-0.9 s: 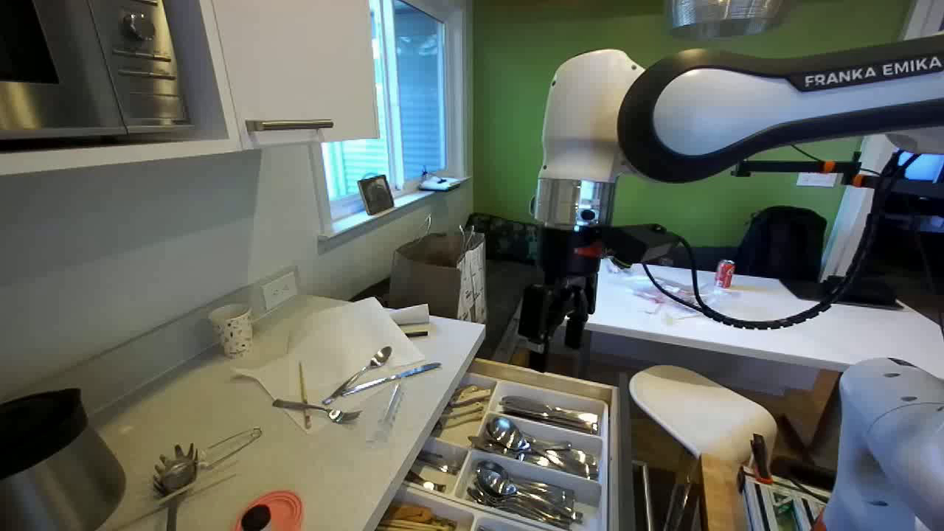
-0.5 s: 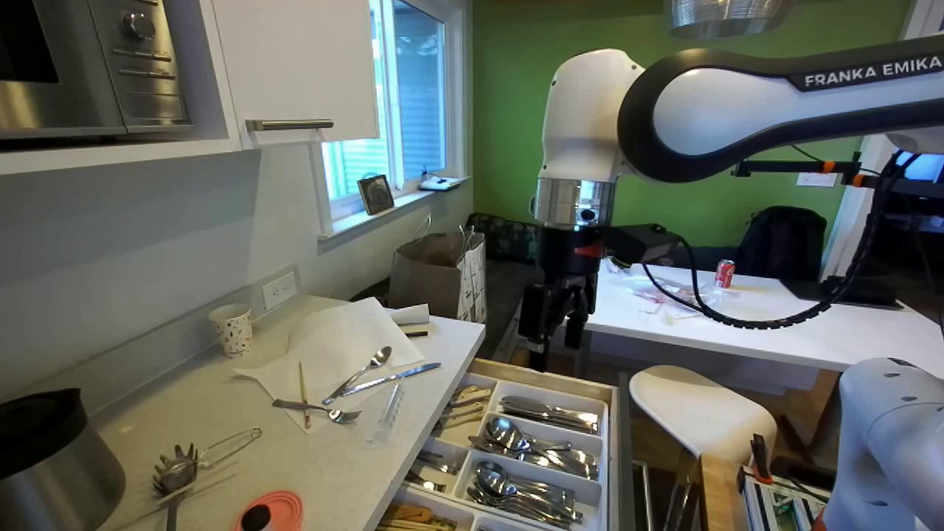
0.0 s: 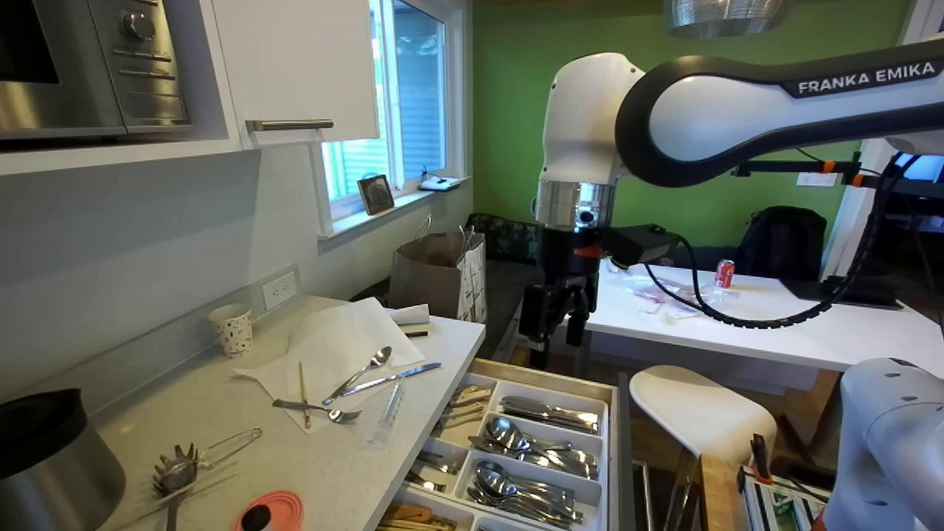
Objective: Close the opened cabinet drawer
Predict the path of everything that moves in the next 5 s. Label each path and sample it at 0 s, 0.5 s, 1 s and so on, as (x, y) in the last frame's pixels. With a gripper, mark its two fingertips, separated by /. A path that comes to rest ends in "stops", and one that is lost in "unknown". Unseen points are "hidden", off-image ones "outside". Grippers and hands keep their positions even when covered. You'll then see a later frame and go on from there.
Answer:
cabinet drawer with cutlery tray: (513, 459) (513, 459) (513, 459) (513, 459) (513, 459) (513, 459) (510, 459) (497, 459) (477, 458) (456, 458) (443, 457)
gripper: (572, 345)/(540, 366) (607, 362)/(575, 385) (640, 379)/(605, 396) (654, 393)/(617, 405) (666, 412)/(637, 422) (652, 433)/(647, 434) (637, 435)/(636, 435) (615, 431)/(614, 431) (568, 423)/(568, 423) (519, 406)/(518, 405) (480, 386)/(480, 386)

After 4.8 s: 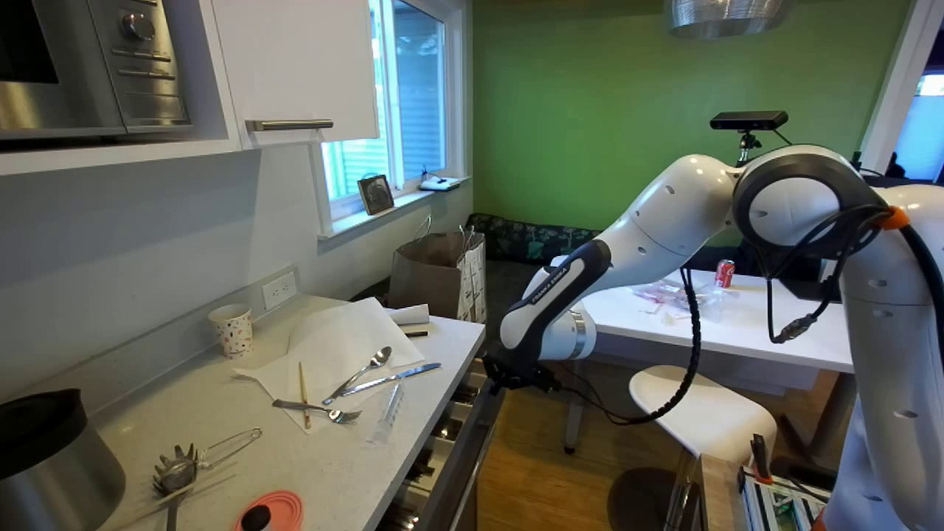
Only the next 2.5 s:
gripper: (495, 394)/(494, 393) (480, 391)/(480, 391) (525, 392)/(523, 392) (576, 386)/(554, 401) (618, 378)/(593, 422) (617, 377)/(592, 420)

